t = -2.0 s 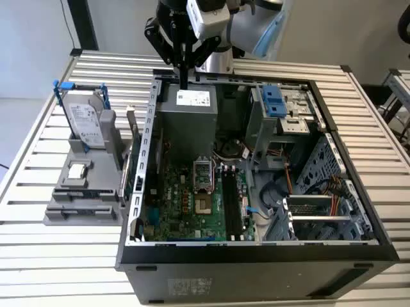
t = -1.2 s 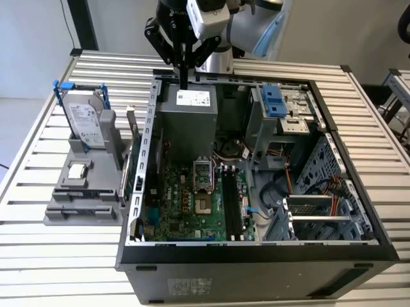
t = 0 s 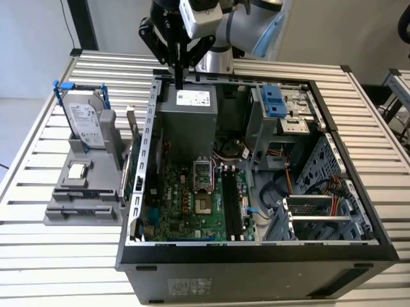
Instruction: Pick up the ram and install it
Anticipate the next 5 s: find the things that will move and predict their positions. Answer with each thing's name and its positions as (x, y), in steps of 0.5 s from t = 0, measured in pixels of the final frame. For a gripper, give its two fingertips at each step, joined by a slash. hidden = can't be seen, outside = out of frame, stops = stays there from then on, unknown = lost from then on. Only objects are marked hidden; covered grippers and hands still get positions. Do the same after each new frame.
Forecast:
gripper: (131, 95)/(131, 95) (126, 96)/(126, 96) (121, 97)/(121, 97) (117, 98)/(117, 98) (111, 99)/(111, 99) (105, 101)/(105, 101) (100, 102)/(100, 102) (94, 103)/(94, 103) (88, 105)/(88, 105) (81, 106)/(81, 106) (75, 108)/(75, 108)

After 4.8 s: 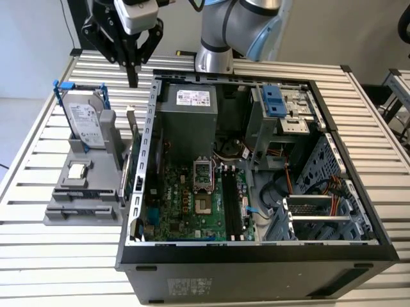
gripper: (77, 107)/(77, 107) (71, 109)/(71, 109) (66, 110)/(66, 110) (60, 111)/(60, 111) (54, 113)/(54, 113) (48, 114)/(48, 114) (42, 116)/(42, 116) (36, 117)/(36, 117) (31, 118)/(31, 118) (25, 120)/(25, 120) (17, 122)/(17, 122)

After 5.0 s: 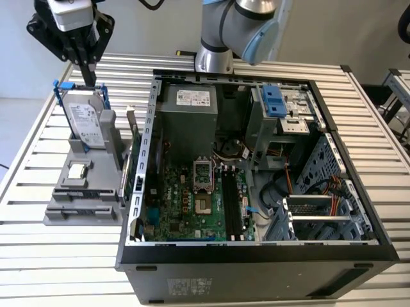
gripper: (17, 122)/(17, 122) (8, 124)/(8, 124) outside outside outside outside outside outside outside outside outside

